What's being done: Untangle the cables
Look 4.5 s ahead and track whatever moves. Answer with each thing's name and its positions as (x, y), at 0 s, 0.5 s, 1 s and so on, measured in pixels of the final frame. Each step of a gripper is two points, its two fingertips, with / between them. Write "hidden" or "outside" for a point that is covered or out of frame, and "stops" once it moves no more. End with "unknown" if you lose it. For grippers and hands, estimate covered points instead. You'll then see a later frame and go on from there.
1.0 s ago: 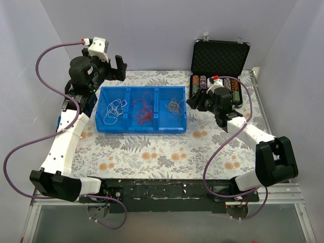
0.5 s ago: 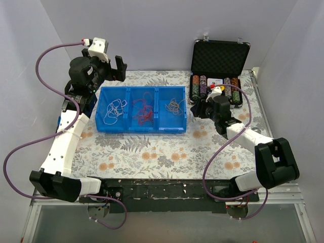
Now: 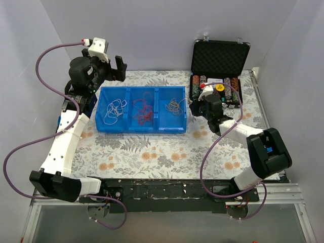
tan cable: (175, 106) (175, 106) (174, 107) (175, 106) (175, 106) (175, 106) (174, 105) (171, 102) stops
robot's left gripper: (105, 59)/(126, 64) (105, 60)/(126, 65) (104, 61)/(125, 66) (103, 62)/(124, 67) (103, 62)/(124, 67) (102, 62)/(124, 67) (102, 62)/(124, 67) (103, 63)/(124, 68) stops
robot's right gripper: (190, 105)/(192, 105) (191, 102)/(191, 102) (177, 92)/(177, 92) (180, 92)/(191, 92) (189, 100)/(197, 107) (188, 104)/(191, 109) (189, 104)/(189, 104) (174, 92)/(174, 92) (168, 105)/(168, 105) (160, 105)/(171, 105)

